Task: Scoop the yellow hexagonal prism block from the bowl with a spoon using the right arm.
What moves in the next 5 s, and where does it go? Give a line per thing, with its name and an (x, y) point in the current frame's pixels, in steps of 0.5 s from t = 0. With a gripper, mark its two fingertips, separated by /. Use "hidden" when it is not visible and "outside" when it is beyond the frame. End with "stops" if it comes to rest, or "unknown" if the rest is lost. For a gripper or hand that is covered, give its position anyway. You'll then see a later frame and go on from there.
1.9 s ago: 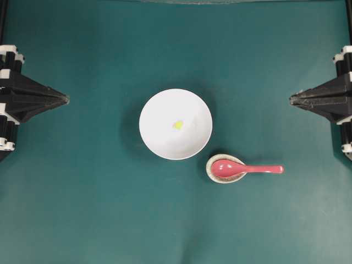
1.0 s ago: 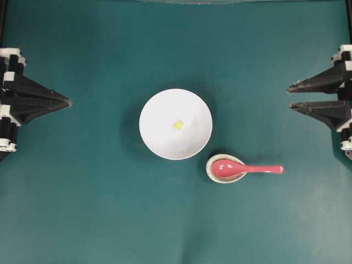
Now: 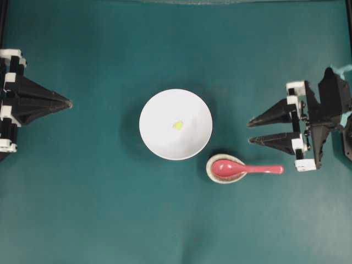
robot's right gripper: (255, 147)/(252, 116) (262, 168)/(258, 142) (259, 173)/(258, 148) (261, 180)/(258, 154) (258, 181)/(256, 156) (259, 181)/(257, 156) (258, 179)/(257, 154) (256, 181)/(254, 156) (255, 180)/(254, 156) (254, 180)/(253, 155) (254, 177)/(253, 158)

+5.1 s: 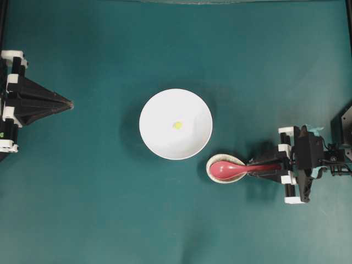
red spoon: (241, 169) (233, 157) (223, 145) (211, 133) (199, 121) (200, 116) (207, 116) (204, 123) (195, 124) (179, 121) (174, 119)
yellow hexagonal block: (178, 125) (178, 125) hidden hidden hidden hidden (178, 125) (177, 125) (170, 125) (154, 120) (148, 118)
robot's right gripper: (254, 177)/(253, 158) (249, 167)/(249, 147) (229, 149)/(230, 129) (219, 128)/(221, 109) (205, 124)/(208, 106) (212, 118)/(217, 101) (216, 124)/(220, 106) (211, 130)/(215, 112) (200, 132)/(204, 114) (182, 127)/(186, 109) (177, 124)/(181, 106)

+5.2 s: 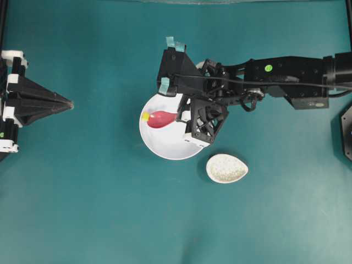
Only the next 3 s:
red spoon: (172, 118) (172, 118) (173, 117) (174, 116) (178, 115) (185, 111) (190, 108)
yellow hexagonal block: (146, 117) (146, 117) (148, 117) (150, 117) (155, 116) (164, 112) (170, 109)
robot's right gripper: (176, 123)/(180, 105) (176, 123)/(179, 105) (172, 122)/(176, 103) (180, 123)/(184, 105) (190, 119)/(192, 99) (206, 117)/(208, 96) unknown

